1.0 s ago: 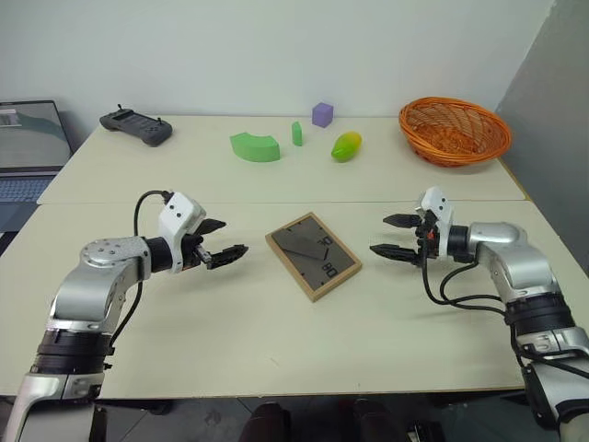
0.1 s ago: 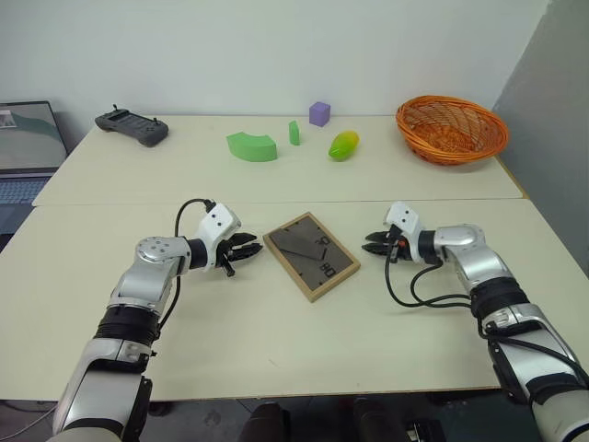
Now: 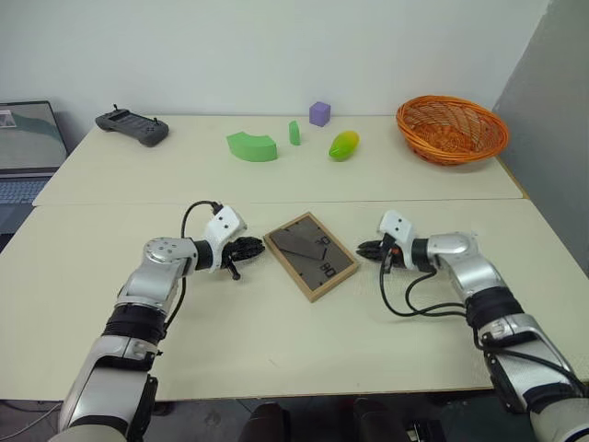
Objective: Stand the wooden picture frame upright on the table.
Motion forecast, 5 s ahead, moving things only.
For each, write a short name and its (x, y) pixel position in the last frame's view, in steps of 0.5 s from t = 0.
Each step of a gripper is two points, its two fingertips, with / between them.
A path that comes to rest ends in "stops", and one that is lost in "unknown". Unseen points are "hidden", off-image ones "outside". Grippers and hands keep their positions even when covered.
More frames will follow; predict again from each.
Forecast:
wooden picture frame: (312, 255) (309, 259) (305, 260) (300, 261) (299, 261) (297, 259) (294, 252) (295, 245) (313, 206) (307, 205) (302, 204)
left gripper: (262, 242)/(265, 247) (275, 239)/(275, 241) (275, 239)/(275, 242) (249, 260)/(250, 259) (259, 282)/(266, 274) (282, 274)/(288, 267) (283, 268)/(288, 262) (281, 269)/(285, 264) (298, 240)/(303, 235) (293, 239)/(297, 233) (287, 238)/(291, 232)
right gripper: (358, 246)/(356, 251) (341, 265)/(341, 267) (338, 274)/(337, 275) (355, 244)/(355, 246) (345, 259)/(344, 261) (328, 266)/(328, 268) (322, 267)/(321, 269) (342, 255)/(341, 257) (319, 185)/(311, 199) (335, 183)/(329, 204) (352, 180)/(347, 209)

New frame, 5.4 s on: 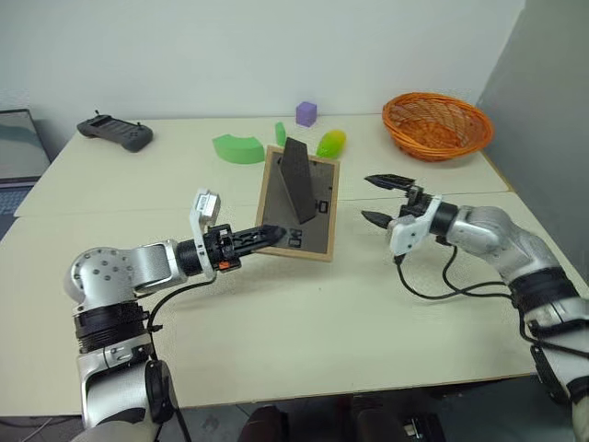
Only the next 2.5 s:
wooden picture frame: (297, 203) (301, 213) (301, 213) (294, 180) (290, 184) (294, 218)
left gripper: (283, 237)/(286, 230) (285, 245)/(289, 239) (276, 241)/(284, 238) (229, 203)/(253, 214) (212, 189)/(244, 211) (228, 199)/(257, 223)
right gripper: (364, 179)/(361, 213) (333, 184)/(335, 204) (321, 194)/(323, 204) (313, 187)/(311, 197) (306, 204)/(302, 212) (306, 237)/(301, 244)

